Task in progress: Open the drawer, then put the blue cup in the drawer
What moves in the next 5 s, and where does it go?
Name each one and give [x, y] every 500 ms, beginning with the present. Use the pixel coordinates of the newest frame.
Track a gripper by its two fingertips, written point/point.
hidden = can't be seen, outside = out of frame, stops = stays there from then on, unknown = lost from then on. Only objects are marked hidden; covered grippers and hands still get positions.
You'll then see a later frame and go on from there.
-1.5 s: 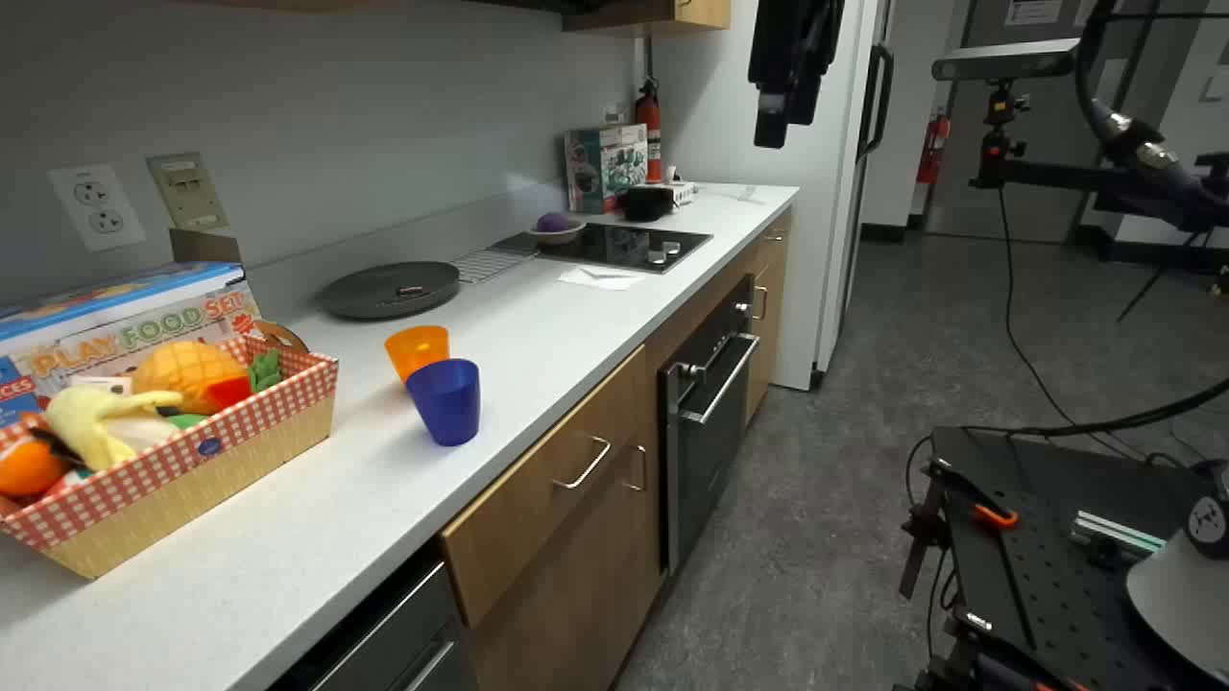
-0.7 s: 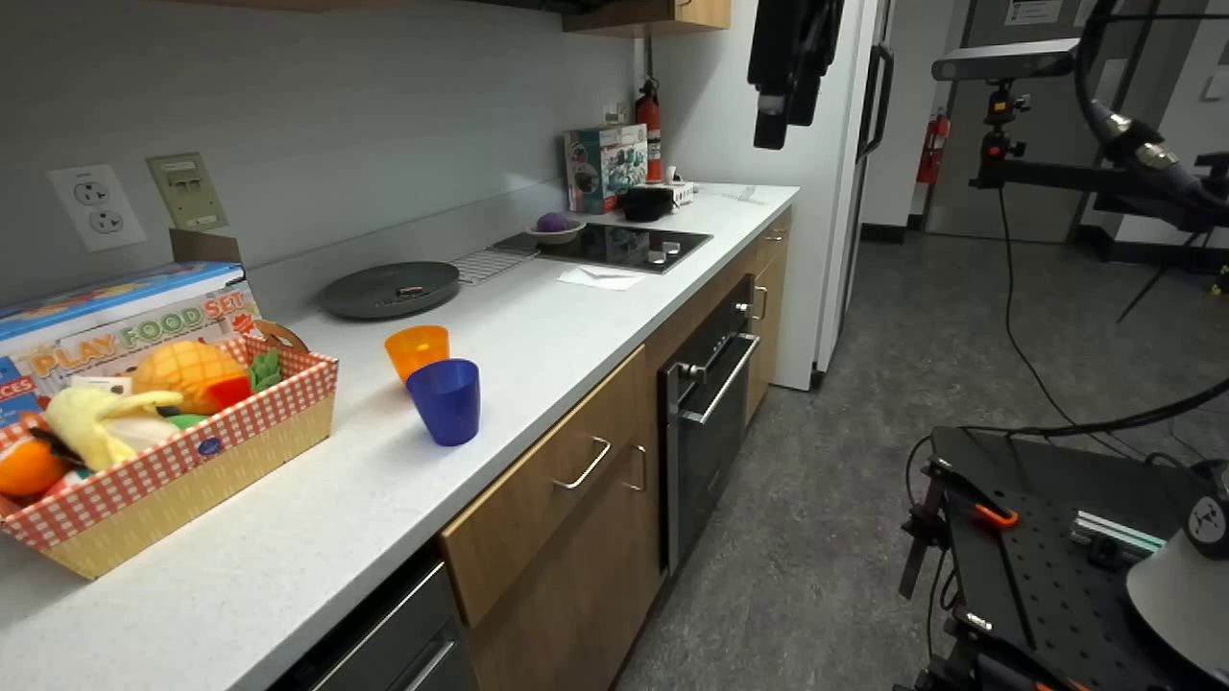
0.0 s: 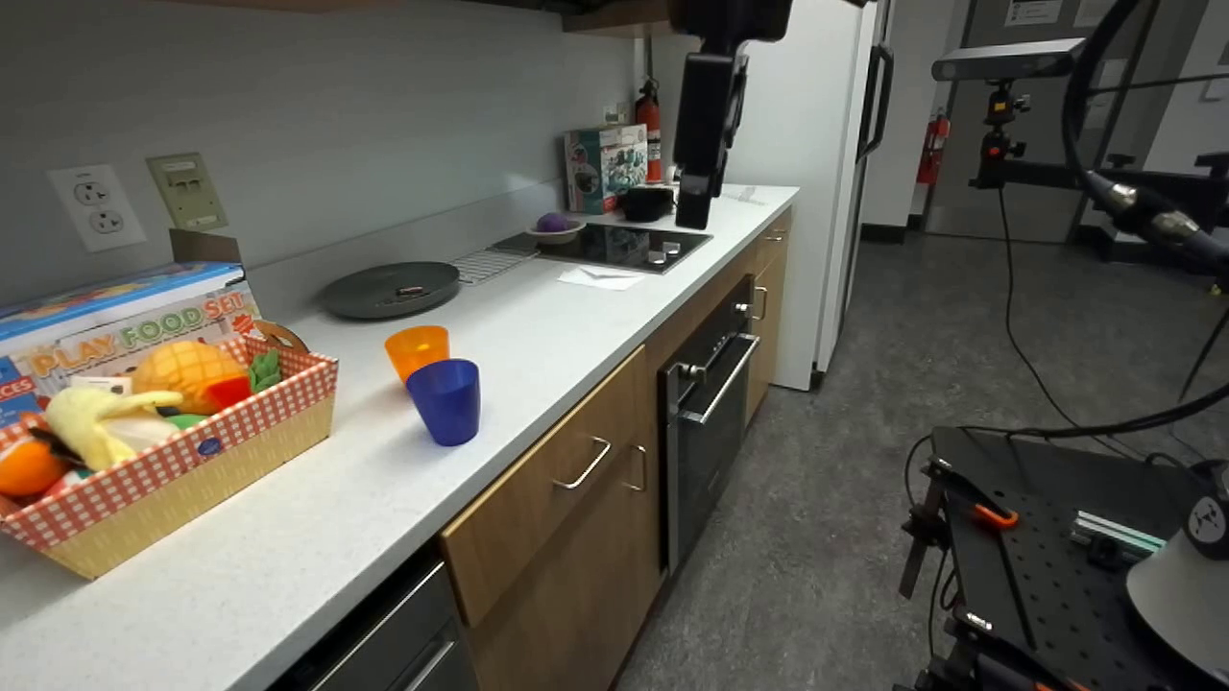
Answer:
gripper: [708, 195]/[692, 224] [638, 308]/[636, 358] [647, 359]/[651, 409] [650, 363]/[653, 414] [638, 393]/[654, 446] [631, 421]/[661, 476] [621, 433]/[644, 486] [594, 445]/[615, 500] [590, 458]/[611, 513] [591, 459]/[610, 515] [612, 467]/[632, 522]

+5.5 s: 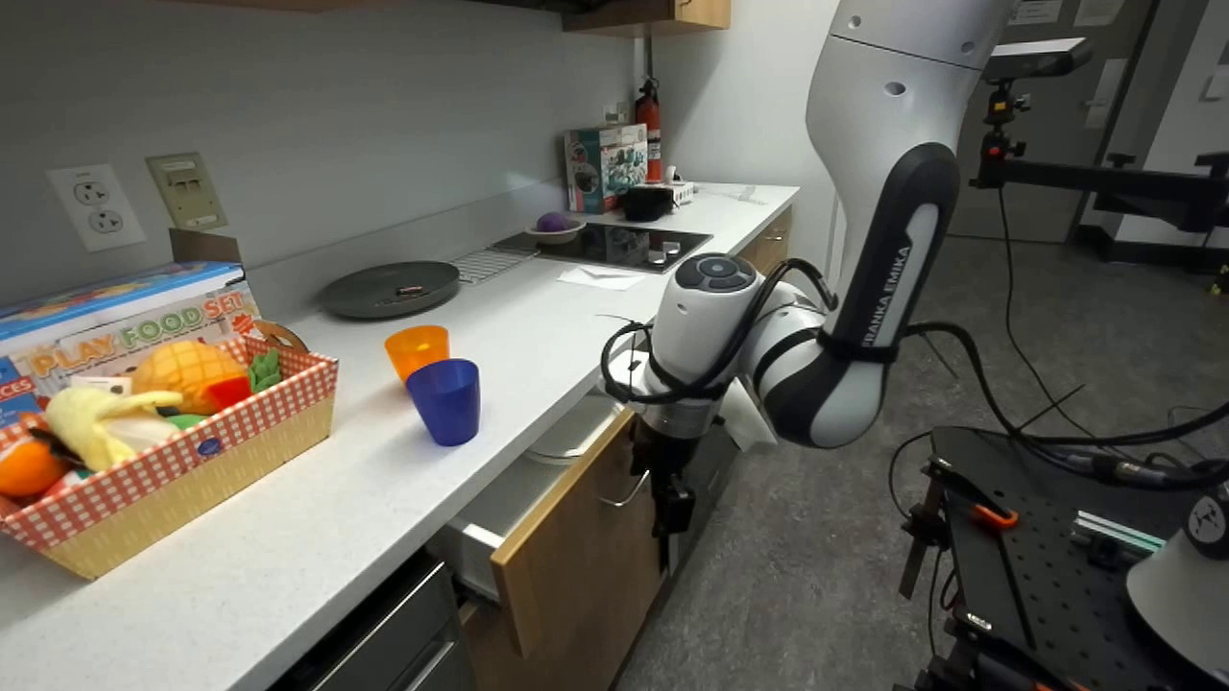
wooden drawer with metal handle: [568, 495] [581, 508] [578, 507] [578, 507] [578, 507] [578, 507] [578, 507] [582, 509] [600, 514] [630, 522] [647, 525]
stack of white plates: [563, 428] [597, 437] [592, 436] [592, 436] [592, 436] [592, 436] [592, 436] [599, 437] [633, 449] [680, 464] [706, 471]
gripper: [638, 474]/[658, 530] [672, 483]/[691, 540] [660, 376]/[687, 432] [651, 328]/[671, 386] [652, 368]/[654, 422] [600, 374]/[582, 418] [598, 407]/[577, 449] [624, 432]/[605, 477] [666, 451]/[652, 498] [737, 454]/[729, 501] [791, 455]/[783, 500]

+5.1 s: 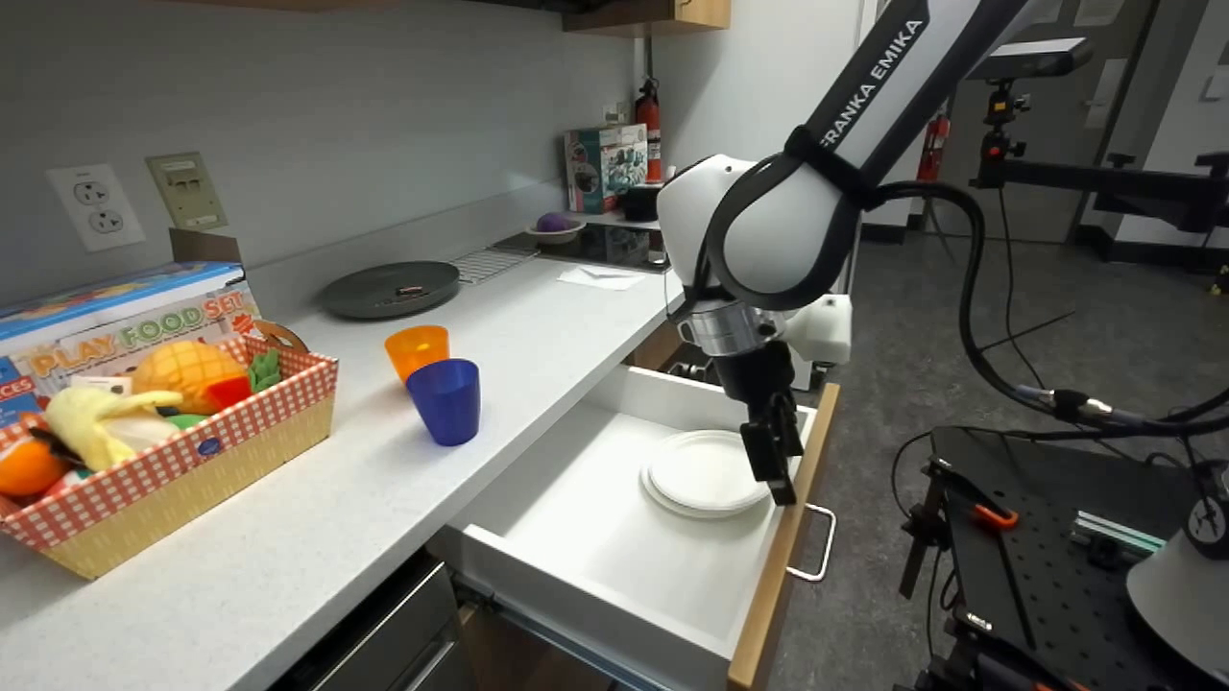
blue plastic cup: [446, 401] [446, 401] [446, 401] [446, 401] [446, 401] [446, 401] [446, 401] [446, 401] [444, 400] [450, 397] [488, 411]
gripper: [795, 454]/[787, 499] [768, 398]/[760, 440] [702, 313]/[686, 346] [646, 267]/[623, 295] [610, 279]/[585, 306] [548, 300]/[517, 329] [493, 322]/[463, 358] [472, 340]/[446, 380] [465, 371]/[447, 400] [461, 389]/[458, 394] [502, 398]/[500, 402]

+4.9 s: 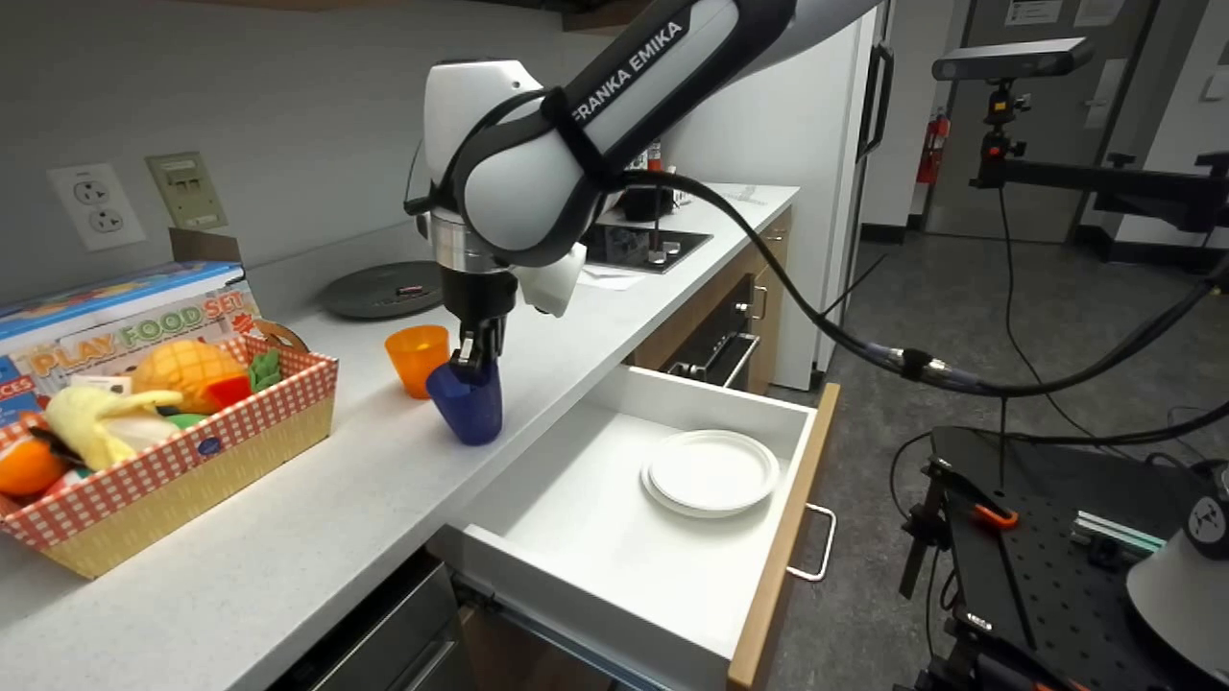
blue plastic cup: [467, 401] [548, 438] [604, 478] [617, 515] [619, 541] [618, 551] stops
gripper: [484, 394]/[482, 398] [557, 416]/[555, 421] [625, 471]/[625, 475] [627, 506]/[626, 511] [626, 530]/[624, 535] [625, 509]/[613, 540] [623, 476]/[602, 528] [623, 440]/[604, 490] [625, 398]/[604, 443] [638, 385]/[619, 429] [638, 385]/[619, 428]

